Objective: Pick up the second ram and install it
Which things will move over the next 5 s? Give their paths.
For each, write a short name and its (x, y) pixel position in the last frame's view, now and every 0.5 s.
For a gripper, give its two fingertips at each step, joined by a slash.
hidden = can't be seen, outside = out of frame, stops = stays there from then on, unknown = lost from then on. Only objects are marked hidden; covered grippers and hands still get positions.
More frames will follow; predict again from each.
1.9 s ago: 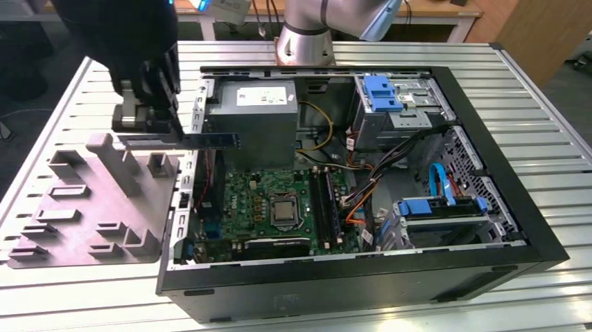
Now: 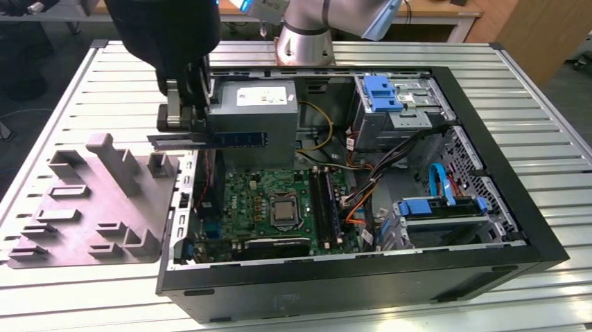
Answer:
blue RAM stick: (207, 141) (219, 141) (231, 141) (242, 140) (253, 140) (264, 141) (275, 141) (279, 144) (283, 147) (288, 148) (292, 151)
gripper: (206, 146)/(206, 147) (216, 146)/(216, 147) (228, 145)/(227, 147) (239, 145)/(239, 146) (251, 145)/(251, 146) (264, 144)/(264, 146) (275, 145)/(275, 146) (278, 148)/(278, 149) (281, 151)/(281, 152) (288, 152)/(288, 153) (293, 155)/(293, 156)

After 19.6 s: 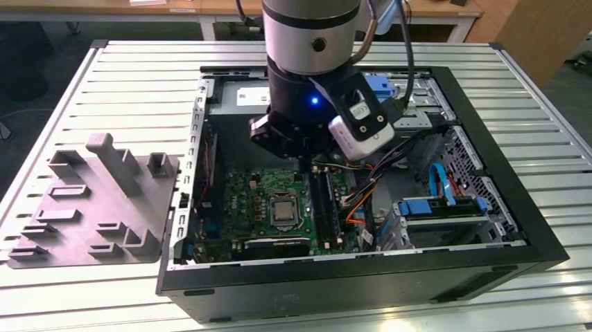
blue RAM stick: (306, 171) (308, 172) (310, 173) (312, 174) (314, 177) (315, 179) (317, 182) (319, 185) (321, 188) stops
gripper: (307, 174)/(306, 174) (307, 175)/(306, 175) (308, 175)/(306, 175) (313, 176)/(312, 176) (314, 178)/(313, 178) (314, 182)/(313, 182) (317, 184)/(316, 184) (320, 185)/(318, 186) (320, 187)/(319, 187) (321, 189)/(320, 189) (324, 191)/(322, 191)

